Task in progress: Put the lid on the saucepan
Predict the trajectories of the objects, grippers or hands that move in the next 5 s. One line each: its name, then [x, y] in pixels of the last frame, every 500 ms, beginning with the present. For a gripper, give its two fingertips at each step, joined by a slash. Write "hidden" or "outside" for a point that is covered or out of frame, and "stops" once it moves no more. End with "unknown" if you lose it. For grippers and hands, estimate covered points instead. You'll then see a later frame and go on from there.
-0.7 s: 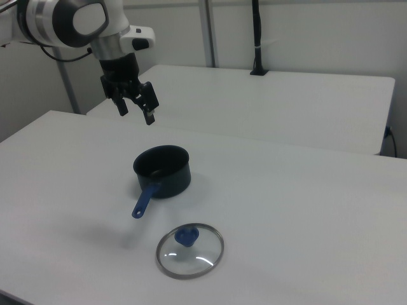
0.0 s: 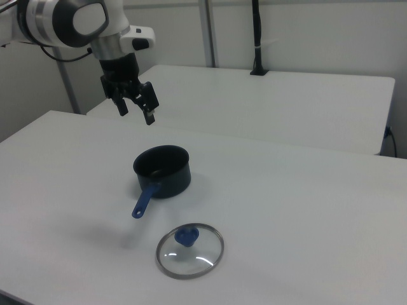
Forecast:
glass lid with blue knob: [190, 250] [190, 250] [190, 250] [190, 250] [191, 244] [190, 168] [181, 155] [170, 156] [159, 158] stops
robot gripper: [124, 114]/[151, 123] [140, 155]/[169, 164] [156, 195]/[187, 204] [172, 235]/[205, 244] [175, 231]/[200, 236] [174, 156]/[198, 160] [166, 143]/[187, 148] [156, 145]/[175, 149] [146, 147]/[162, 151] [140, 129]/[161, 135] [133, 114]/[160, 121]

